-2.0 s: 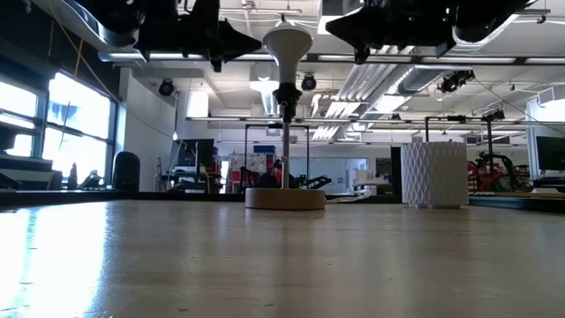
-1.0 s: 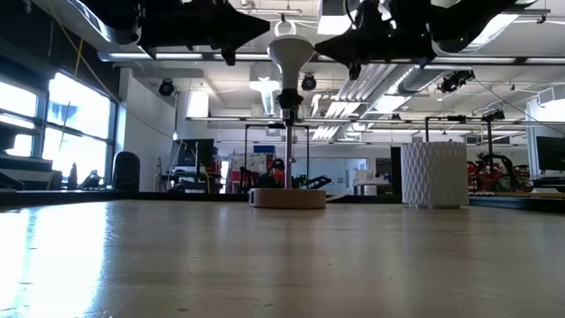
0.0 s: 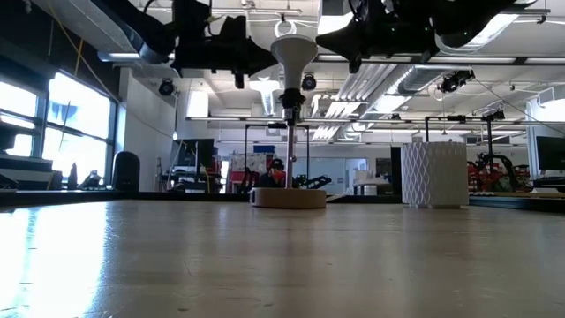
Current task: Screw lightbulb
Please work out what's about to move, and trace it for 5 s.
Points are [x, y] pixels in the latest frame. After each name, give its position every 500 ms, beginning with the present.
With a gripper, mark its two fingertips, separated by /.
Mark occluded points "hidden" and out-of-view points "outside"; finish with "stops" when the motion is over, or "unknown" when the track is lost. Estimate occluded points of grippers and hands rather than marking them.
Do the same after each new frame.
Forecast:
white light bulb: [294, 58] [294, 54] [304, 40] [304, 40] [301, 37] [281, 49] [281, 49] [281, 49] [284, 41] [284, 44] [282, 51]
lamp stand with wooden base: [289, 155] [285, 154] [304, 150] [304, 150] [293, 147] [278, 153] stops
robot's left gripper: [282, 58]/[282, 58] [282, 49]/[282, 49] [266, 44]/[266, 44] [274, 45]/[274, 45] [283, 33]/[283, 33] [283, 30]/[283, 29] [251, 53]/[251, 53] [265, 55]/[265, 55] [268, 41]/[268, 41] [269, 44]/[269, 44] [264, 35]/[264, 35]
robot's right gripper: [316, 43]/[316, 43] [317, 46]/[317, 46] [326, 62]/[326, 62] [333, 23]/[333, 23] [327, 26]/[327, 26] [329, 46]/[329, 46] [324, 22]/[324, 22] [310, 29]/[310, 29] [310, 23]/[310, 23] [305, 31]/[305, 31] [310, 58]/[310, 58]

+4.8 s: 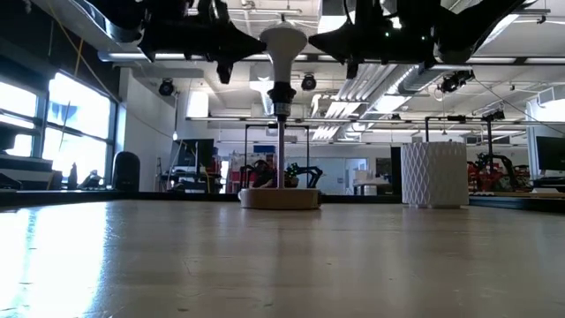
white light bulb: [283, 50] [281, 52] [278, 53] [276, 54] [273, 55] [271, 55] [271, 55] [271, 52] [273, 50] [278, 53] [283, 56]
lamp stand with wooden base: [281, 153] [278, 153] [276, 154] [274, 154] [271, 155] [269, 155] [269, 155] [268, 152] [268, 149] [274, 152] [281, 155]
robot's left gripper: [266, 48]/[266, 48] [257, 25]/[257, 25] [265, 25]/[265, 25] [263, 31]/[263, 31] [254, 60]/[254, 60] [249, 61]/[249, 61] [261, 65]/[261, 65] [264, 53]/[264, 53] [262, 56]/[262, 56] [269, 59]/[269, 59] [253, 71]/[253, 71]
robot's right gripper: [308, 41]/[308, 41] [311, 54]/[311, 54] [302, 52]/[302, 52] [299, 48]/[299, 48] [300, 26]/[300, 26] [295, 22]/[295, 22] [287, 30]/[287, 30] [285, 42]/[285, 42] [286, 47]/[286, 47] [299, 43]/[299, 43] [313, 37]/[313, 37]

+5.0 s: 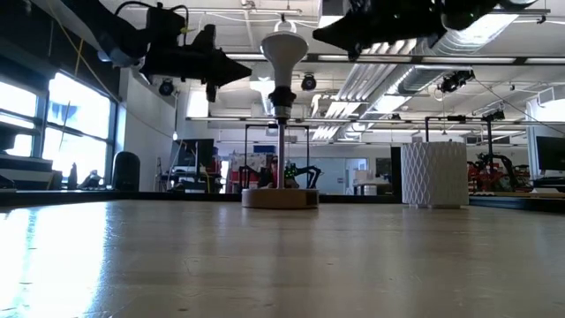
white light bulb: [283, 56] [283, 56] [282, 56] [283, 56] [275, 69] [278, 69] [272, 70] [277, 71] stops
robot's left gripper: [253, 71]/[253, 71] [259, 57]/[259, 57] [259, 56]/[259, 53] [263, 51]/[260, 41] [267, 44]/[261, 32] [261, 58]/[257, 48] [248, 62]/[250, 56] [258, 64]/[259, 58] [266, 53]/[266, 45] [258, 73]/[259, 68] [252, 63]/[257, 59]
robot's right gripper: [313, 37]/[313, 37] [320, 42]/[320, 43] [307, 36]/[309, 49] [301, 41]/[304, 54] [306, 58]/[312, 70] [309, 69]/[316, 80] [304, 42]/[306, 54] [291, 52]/[294, 63] [294, 64]/[299, 75] [299, 69]/[304, 78] [295, 59]/[301, 67]

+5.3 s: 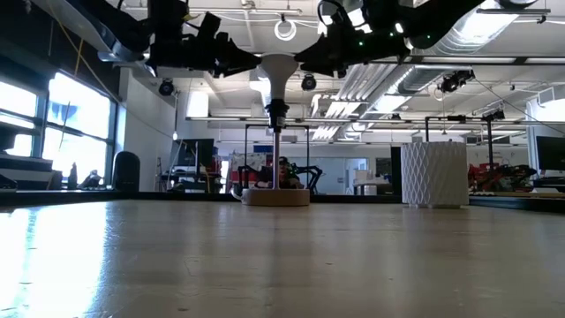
robot's left gripper: [257, 65]/[261, 61] [262, 61]/[267, 56] [267, 58]/[270, 52] [266, 64]/[269, 58] [252, 68]/[258, 64] [255, 65]/[260, 62] [264, 64]/[268, 59] [273, 55]/[275, 48] [267, 85]/[270, 81] [256, 105]/[262, 103] [257, 105]/[263, 105]
robot's right gripper: [295, 60]/[301, 68] [298, 62]/[304, 71] [300, 64]/[307, 73] [306, 71]/[312, 80] [298, 57]/[303, 68] [298, 58]/[304, 68] [299, 61]/[306, 71] [304, 67]/[311, 76] [311, 90]/[314, 97] [285, 99]/[290, 107] [272, 98]/[275, 105]

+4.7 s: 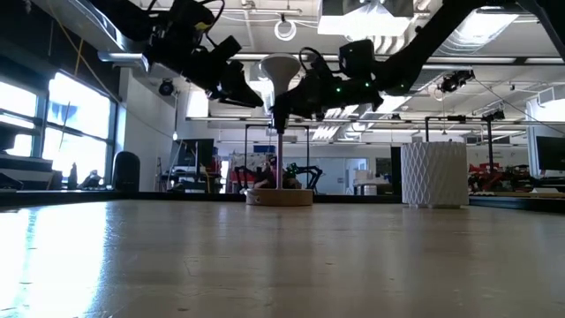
white light bulb: [280, 74] [281, 73] [262, 61] [268, 56] [275, 50] [276, 51] [276, 51] [276, 51] [277, 49] [284, 46] [280, 51]
lamp stand with wooden base: [280, 159] [278, 159] [263, 155] [268, 154] [274, 153] stops
robot's left gripper: [256, 105]/[262, 104] [252, 108]/[259, 108] [234, 90]/[242, 91] [230, 82]/[236, 84] [232, 81]/[238, 80] [234, 79]/[238, 79] [244, 60]/[244, 60] [255, 56]/[255, 56] [270, 58]/[270, 58] [273, 60]/[273, 60] [260, 67]/[260, 67]
robot's right gripper: [275, 100]/[280, 109] [272, 98]/[274, 103] [256, 91]/[260, 97] [249, 91]/[257, 100] [274, 78]/[281, 87] [313, 83]/[320, 86] [317, 45]/[319, 55] [312, 23]/[312, 24] [301, 36]/[301, 36] [303, 44]/[303, 44] [304, 51]/[304, 51]

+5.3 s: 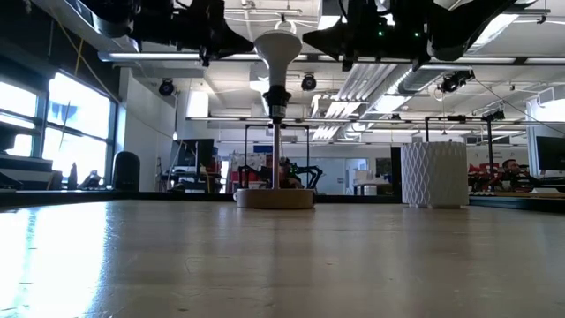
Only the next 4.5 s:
white light bulb: [277, 55] [281, 53] [284, 50] [275, 58] [273, 58] [275, 60] [277, 62] [280, 65] [285, 67] [285, 67]
robot's left gripper: [255, 48]/[255, 48] [264, 54]/[264, 54] [269, 50]/[269, 50] [262, 66]/[262, 66] [250, 56]/[250, 56] [255, 53]/[255, 53] [257, 52]/[257, 52] [264, 43]/[264, 43] [262, 49]/[262, 49] [261, 54]/[261, 54]
robot's right gripper: [303, 40]/[303, 40] [303, 41]/[303, 41] [305, 57]/[305, 57] [304, 49]/[304, 49] [302, 36]/[302, 36] [284, 44]/[284, 44] [286, 49]/[286, 49] [290, 57]/[290, 57] [299, 58]/[299, 58] [307, 59]/[307, 59]

